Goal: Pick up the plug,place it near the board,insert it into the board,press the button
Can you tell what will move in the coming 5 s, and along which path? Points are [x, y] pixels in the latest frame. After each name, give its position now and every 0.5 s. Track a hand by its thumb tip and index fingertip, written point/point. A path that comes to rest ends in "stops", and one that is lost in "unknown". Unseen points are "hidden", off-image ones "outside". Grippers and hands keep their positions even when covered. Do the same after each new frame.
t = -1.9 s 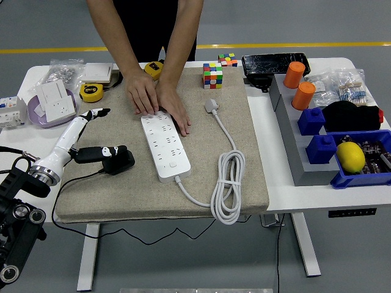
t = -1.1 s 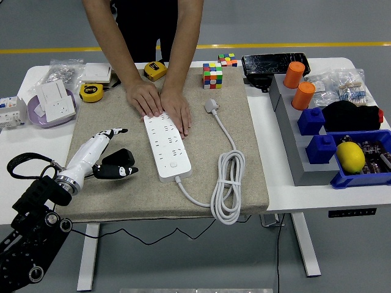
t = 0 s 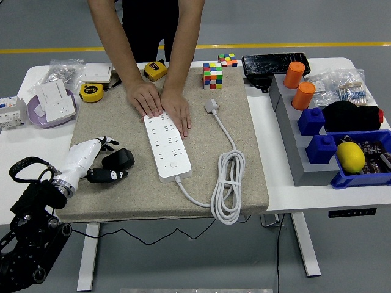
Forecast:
black power adapter plug: [119, 161] [119, 160] [119, 160] [121, 157] [130, 148] [145, 139] [149, 140] [146, 143] [144, 143] stops
white and black robot hand: [128, 174]/[119, 144] [128, 171]/[120, 155] [128, 171]/[118, 156] [131, 167]/[119, 153] [138, 158]/[129, 141] [152, 150]/[145, 132] [155, 151]/[151, 132] [152, 154]/[148, 135] [149, 154]/[146, 135] stops

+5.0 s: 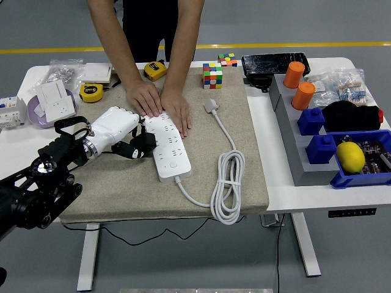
white and black robot hand: [147, 154]/[144, 135] [145, 157]/[146, 136] [144, 153]/[146, 131] [145, 153]/[148, 131] [149, 155]/[153, 129] [151, 156]/[156, 127] [156, 152]/[156, 119] [147, 112]/[141, 95] [149, 134]/[145, 125] [158, 145]/[153, 135] [169, 148]/[161, 135]

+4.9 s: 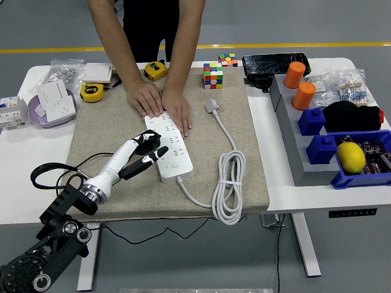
white and black robot hand: [167, 148]/[161, 136] [173, 150]/[164, 135] [177, 152]/[166, 133] [170, 149]/[158, 126] [173, 155]/[160, 131] [178, 162]/[165, 136] [186, 158]/[174, 130] [169, 170]/[159, 147] [156, 176]/[160, 155] [166, 179]/[177, 159] [167, 182]/[177, 162]

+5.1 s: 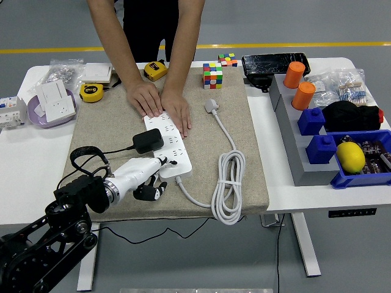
white and black robot hand: [166, 183]/[177, 163] [165, 185]/[177, 164] [163, 186]/[177, 165] [164, 163]/[175, 144] [166, 152]/[163, 126] [172, 163]/[162, 122] [165, 172]/[173, 143] [164, 182]/[177, 160] [162, 186]/[177, 164] [160, 174]/[175, 151] [165, 137]/[175, 118]

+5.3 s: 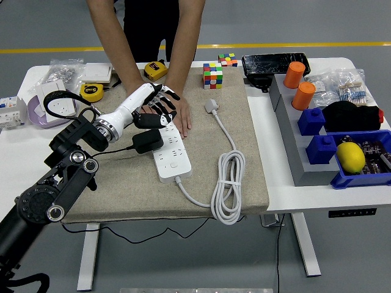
black power adapter plug: [148, 141] [148, 141] [148, 140] [147, 140] [146, 140] [132, 130] [120, 135] [116, 146] stops
white and black robot hand: [176, 112]/[180, 99] [175, 137]/[169, 111] [158, 146]/[151, 119] [156, 148]/[148, 129] [154, 147]/[146, 130] [140, 137]/[130, 119] [129, 142]/[118, 123] [131, 147]/[121, 126] [112, 101]/[106, 87] [59, 81]/[73, 76] [18, 96]/[50, 97]
human hand on the left: [158, 99]/[161, 114] [158, 99]/[161, 114] [158, 99]/[161, 114] [158, 99]/[161, 114] [158, 99]/[161, 114] [158, 99]/[161, 114] [157, 99]/[161, 113] [142, 46]/[145, 56] outside outside outside
human hand on the right: [163, 110]/[181, 132] [163, 110]/[181, 132] [163, 110]/[181, 132] [163, 110]/[181, 132] [163, 110]/[181, 132] [163, 110]/[181, 132] [163, 110]/[182, 132] [155, 72]/[172, 92] outside outside outside

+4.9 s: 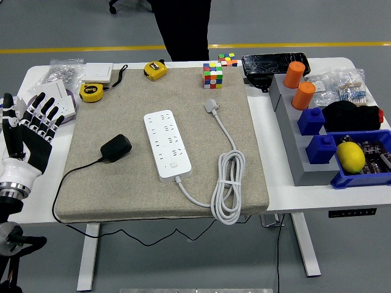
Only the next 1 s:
white and black robot hand: [8, 94]/[44, 93] [54, 107]/[69, 109] [68, 109]/[75, 110]

